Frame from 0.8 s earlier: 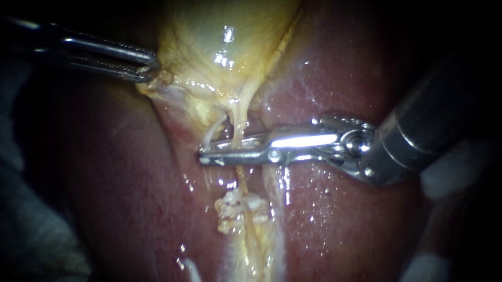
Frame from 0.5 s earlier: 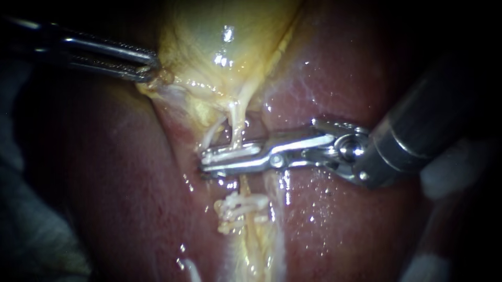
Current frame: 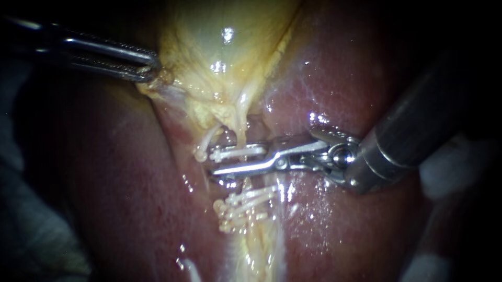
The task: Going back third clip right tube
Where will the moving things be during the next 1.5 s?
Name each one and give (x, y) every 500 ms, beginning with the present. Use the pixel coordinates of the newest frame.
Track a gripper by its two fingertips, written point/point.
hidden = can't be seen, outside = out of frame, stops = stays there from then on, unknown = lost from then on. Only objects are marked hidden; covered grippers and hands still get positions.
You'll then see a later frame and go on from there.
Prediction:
white surgical clip: (238, 152) (243, 145) (246, 143) (236, 146)
right gripper: (210, 150)/(212, 173) (218, 143)/(217, 165) (249, 135)/(243, 168) (289, 130)/(293, 175)

